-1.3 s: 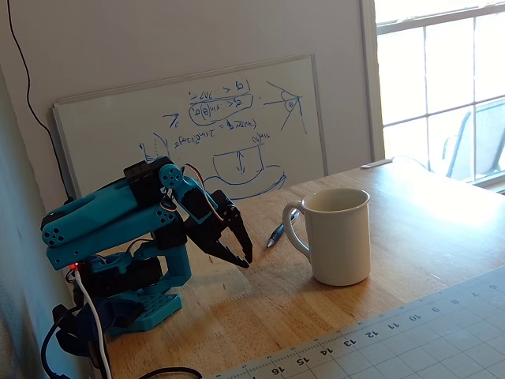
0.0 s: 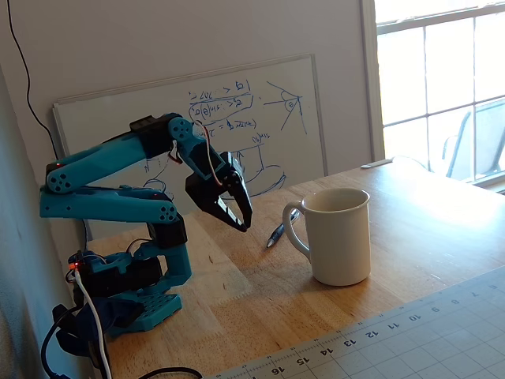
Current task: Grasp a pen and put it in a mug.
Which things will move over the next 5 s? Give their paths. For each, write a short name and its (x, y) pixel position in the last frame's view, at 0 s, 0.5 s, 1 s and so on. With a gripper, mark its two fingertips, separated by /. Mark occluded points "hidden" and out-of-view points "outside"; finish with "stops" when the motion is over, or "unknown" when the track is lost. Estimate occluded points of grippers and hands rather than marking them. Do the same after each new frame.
blue and silver pen: (284, 227) (284, 227) (284, 227) (284, 227) (284, 227) (284, 227) (279, 228) (273, 193) (287, 166) (302, 139) (316, 112)
black robot gripper: (245, 231)/(249, 227) (250, 201)/(271, 201) (256, 203)/(278, 205) (264, 212)/(286, 212) (270, 224)/(292, 225) (271, 233)/(290, 232) (269, 232)/(280, 232) (264, 200)/(274, 201) (284, 176)/(291, 175) (303, 152)/(309, 150) (323, 128)/(326, 124)

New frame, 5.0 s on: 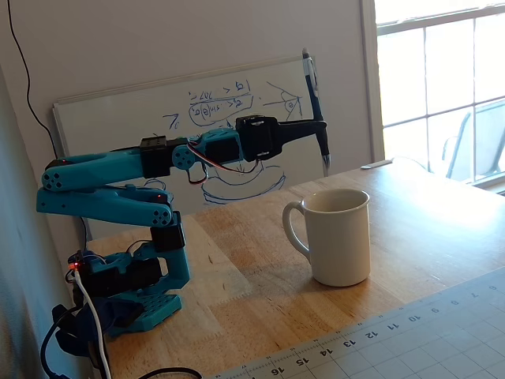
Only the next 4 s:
blue and silver pen: (316, 112) (322, 145) (342, 203) (340, 213) (342, 219) stops
black robot gripper: (323, 128)/(326, 124) (326, 164)/(329, 161) (328, 165)/(334, 163) (318, 140)/(320, 134) (308, 146)/(308, 139) (287, 207)/(288, 201) (260, 255)/(262, 250) (249, 266)/(252, 261) (249, 267)/(252, 261)

